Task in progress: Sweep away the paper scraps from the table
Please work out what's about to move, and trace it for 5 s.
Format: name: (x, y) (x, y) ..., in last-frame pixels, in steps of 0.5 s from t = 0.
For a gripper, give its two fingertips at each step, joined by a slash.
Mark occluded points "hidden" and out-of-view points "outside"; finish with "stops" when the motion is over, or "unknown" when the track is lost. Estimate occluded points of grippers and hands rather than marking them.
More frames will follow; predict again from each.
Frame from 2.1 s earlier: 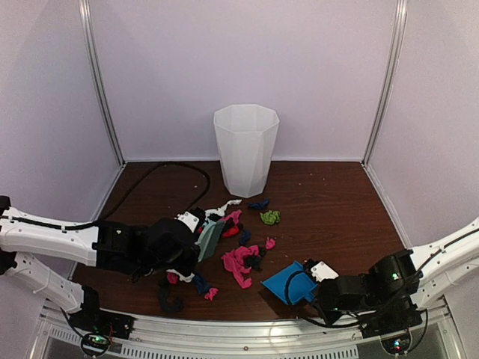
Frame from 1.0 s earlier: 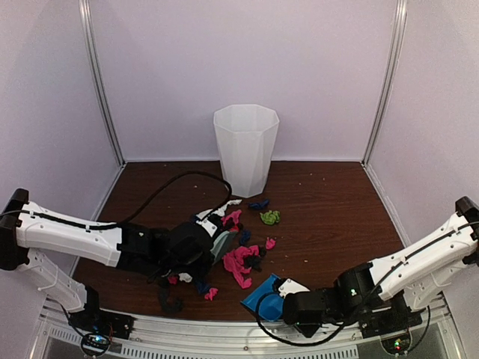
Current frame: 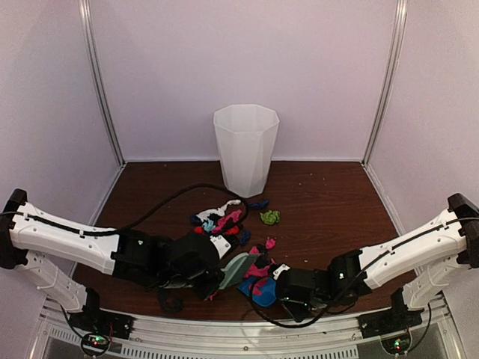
green hand brush: (234, 272) (223, 256) (220, 248) (235, 257) (242, 266) (240, 270) (230, 260) (234, 246) (248, 257) (254, 269) (247, 269)
blue dustpan: (263, 289) (269, 288) (270, 288) (266, 287) (265, 285) (266, 284) (268, 283) (269, 283) (269, 283) (273, 282) (274, 277)
large pink paper scrap: (256, 269) (255, 271) (254, 271) (256, 274) (261, 279) (263, 281) (261, 279) (260, 278) (269, 283) (274, 284) (273, 281)
black paper scrap: (261, 262) (261, 263) (260, 263) (265, 264) (271, 266) (275, 268) (277, 269) (280, 269) (279, 269) (276, 268) (269, 265)
robot's left gripper: (221, 273)/(222, 275) (210, 261)/(212, 262) (209, 252)/(210, 253) (225, 262)/(226, 263) (232, 272)/(234, 274) (230, 271)/(231, 273) (212, 263)/(214, 265) (220, 249)/(221, 250) (240, 261)/(241, 262) (241, 270)/(242, 271) (235, 270)/(236, 272)

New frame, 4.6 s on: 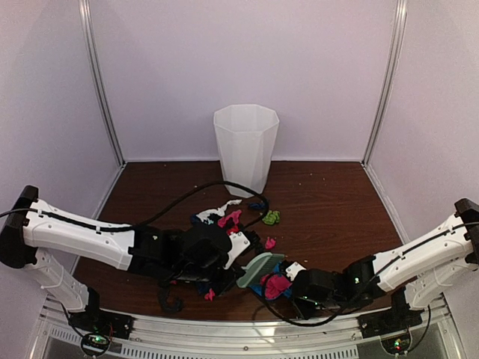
green hand brush: (254, 271) (245, 268) (229, 258) (209, 247) (193, 241) (181, 238) (174, 234) (167, 227) (162, 221) stops
blue dustpan: (275, 281) (274, 276) (269, 270) (264, 262) (256, 242) (248, 209) (237, 170) (230, 136) (229, 118) (232, 109) (234, 104)
large pink paper scrap: (275, 284) (272, 280) (267, 273) (264, 266) (258, 244) (251, 210) (240, 168) (233, 133) (234, 113) (238, 105) (240, 103)
black paper scrap: (275, 268) (267, 264) (261, 256) (259, 248) (255, 227) (249, 193) (241, 154) (237, 123) (239, 110) hidden hidden
robot's left gripper: (242, 271)/(243, 273) (232, 270)/(233, 271) (216, 262)/(217, 263) (194, 250)/(196, 251) (181, 248)/(183, 249) (165, 242)/(167, 243) (160, 238)/(162, 239) (156, 232)/(158, 233) (151, 232)/(153, 233) stops
robot's right gripper: (290, 301)/(294, 298) (289, 298)/(293, 295) (284, 293)/(288, 290) (281, 288)/(285, 285) (273, 270)/(278, 268) (266, 233)/(270, 231) (250, 194)/(255, 193) (241, 155)/(245, 155) (239, 137)/(243, 138) (241, 126)/(244, 128) (240, 119)/(242, 122)

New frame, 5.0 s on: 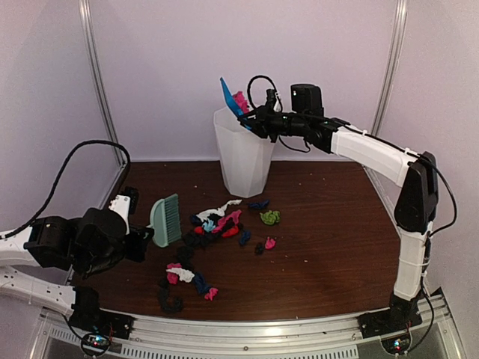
green hand brush: (162, 222) (162, 222) (162, 223) (163, 223) (166, 224) (179, 225) (203, 225) (233, 214) (254, 201) (256, 205) (253, 208)
blue dustpan: (234, 103) (242, 98) (244, 96) (245, 94) (252, 100) (276, 134) (309, 177) (331, 194) (337, 195) (335, 197) (334, 197)
large pink paper scrap: (240, 103) (250, 107) hidden hidden hidden hidden hidden hidden hidden hidden hidden
robot's left gripper: (150, 231)/(152, 232) (151, 232)/(152, 232) (151, 231)/(152, 232) (151, 232)/(153, 233) (153, 234)/(155, 234) (166, 234)/(167, 234) (188, 235)/(189, 236) (223, 224)/(225, 225) (246, 197)/(247, 198) (254, 203)/(254, 205) (253, 208)/(253, 210)
robot's right gripper: (240, 119)/(242, 122) (244, 110)/(244, 114) (247, 93)/(246, 97) (245, 102)/(245, 106) (254, 119)/(256, 123) (284, 156)/(288, 157) (318, 215)/(322, 215) (337, 222)/(341, 222) stops

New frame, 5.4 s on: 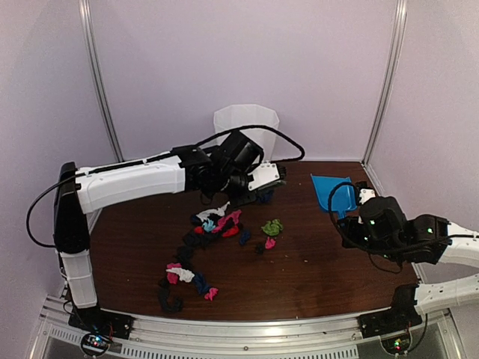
green hand brush: (253, 194) (255, 194) (254, 199) (250, 207) (257, 199) (258, 201) (258, 216) (249, 238) (243, 241) (241, 237) (241, 235)
blue dustpan: (335, 195) (334, 196) (333, 196) (332, 197) (332, 196) (332, 196) (332, 196) (330, 198) (317, 221) (322, 252) (317, 278)
green paper scrap: (272, 228) (272, 228) (272, 228) (272, 228) (272, 228) (272, 228) (273, 229) (279, 247) (281, 251) stops
small pink paper scrap: (270, 243) (270, 243) (270, 243) (270, 243) (270, 243) (270, 243) (270, 243) (266, 253) (266, 257) stops
long navy paper scrap: (264, 197) hidden hidden hidden hidden hidden hidden hidden (255, 250) stops
small navy paper scrap: (245, 237) (245, 237) (245, 237) (245, 237) (245, 237) (245, 237) (245, 237) hidden (234, 258) stops
robot's left gripper: (252, 189)/(252, 190) (252, 195)/(252, 196) (253, 193)/(254, 194) (248, 207)/(248, 209) (256, 190)/(257, 192) (257, 190)/(257, 192) (257, 209)/(257, 210) (251, 237)/(252, 239) (235, 242)/(235, 244) (235, 235)/(236, 236) (234, 235)/(235, 237)
robot's right gripper: (338, 223)/(343, 223) (337, 224)/(342, 224) (337, 224)/(342, 224) (336, 224)/(341, 224) (337, 224)/(341, 224) (336, 224)/(341, 224) (336, 225)/(341, 225) (336, 226)/(340, 225) (325, 249)/(329, 248) (343, 273)/(347, 270) (339, 297)/(343, 294)

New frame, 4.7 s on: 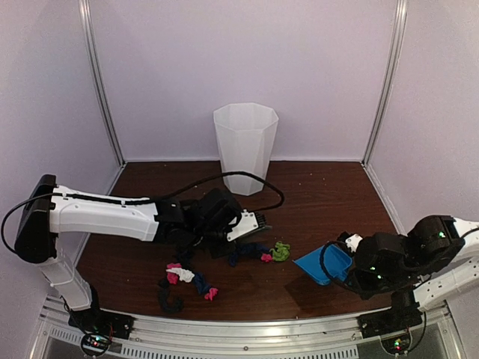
green hand brush: (241, 236) (246, 234) (270, 232) (279, 244) (275, 250) (256, 243) (233, 237) (229, 238) (232, 242) (235, 245) (241, 255)
blue dustpan: (326, 266) (311, 284) (296, 289) (293, 289) (289, 292) (283, 295) (276, 294) (271, 292) (276, 296) (277, 298) (271, 291)
green paper scrap: (281, 251) (281, 251) (281, 251) (283, 263) (282, 277) (277, 283) (272, 282) (269, 281) (273, 286) (274, 287) (272, 281)
small pink paper scrap: (266, 257) (266, 257) (266, 257) (266, 268) (264, 280) (261, 283) (256, 283) (252, 282) stops
long navy paper scrap: (255, 250) (255, 250) (255, 250) (257, 259) (257, 268) (255, 268) (254, 268) (253, 267) (254, 268) (255, 268) (257, 270)
small navy paper scrap: (234, 258) (234, 258) (234, 258) (234, 258) (234, 258) (234, 258) (234, 258) (235, 258) (237, 258) (239, 259) (246, 266)
small black paper scrap: (255, 254) (255, 254) (255, 254) (257, 263) (256, 273) stops
robot's left gripper: (235, 235)/(235, 237) (236, 234)/(237, 236) (260, 233)/(261, 235) (267, 242)/(267, 244) (264, 256)/(264, 258) (245, 236)/(245, 238) (217, 238)/(218, 240) (216, 245)/(217, 247) (221, 245)/(222, 246) (222, 247)/(223, 249) (229, 256)/(230, 258)
robot's right gripper: (345, 285)/(349, 282) (330, 302)/(334, 299) (317, 308)/(321, 305) (314, 310)/(318, 307) (310, 312)/(313, 309) (306, 316)/(310, 313) (298, 315)/(302, 312) (293, 316)/(297, 312) (304, 314)/(308, 311) (303, 315)/(307, 312) (298, 306)/(302, 303)

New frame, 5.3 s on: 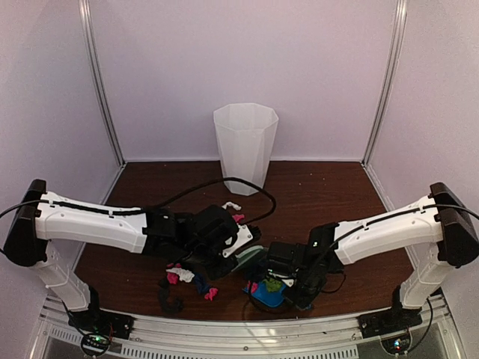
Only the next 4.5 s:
green hand brush: (244, 260) (247, 262) (245, 251) (220, 227) (192, 212) (167, 211) (159, 211) (161, 214) stops
blue dustpan: (269, 289) (267, 284) (265, 271) (261, 258) (243, 238) (225, 202) (212, 159) (215, 129) (221, 106) (222, 96)
green paper scrap: (273, 282) (278, 283) hidden hidden hidden (235, 194) (223, 159) (226, 129) (230, 111) hidden
small pink paper scrap: (252, 286) (256, 289) (261, 284) (260, 275) (243, 255) (225, 215) (209, 168) (215, 135) (225, 112) (233, 104)
long navy paper scrap: (258, 272) (263, 275) (262, 264) (258, 253) (241, 232) (223, 195) (209, 150) (212, 121) (221, 100) hidden
small navy paper scrap: (250, 271) (255, 274) (256, 265) (254, 257) (237, 239) (218, 201) (205, 155) (209, 124) (219, 102) hidden
small black paper scrap: (254, 277) (260, 279) (263, 273) (261, 264) (244, 245) (226, 205) (212, 158) (216, 126) (223, 104) hidden
robot's left gripper: (234, 261)/(235, 262) (239, 263)/(240, 264) (231, 254)/(232, 256) (202, 233)/(203, 234) (176, 222)/(178, 223) (153, 220)/(154, 221) (148, 221)/(150, 221) (150, 224)/(152, 224) (155, 226)/(156, 227) (154, 226)/(155, 226)
robot's right gripper: (295, 304)/(299, 300) (291, 300)/(294, 297) (288, 294)/(291, 291) (282, 284)/(286, 281) (262, 266)/(266, 263) (244, 226)/(249, 223) (221, 179)/(226, 177) (228, 149)/(232, 149) (231, 127)/(233, 129) (227, 115)/(228, 117)

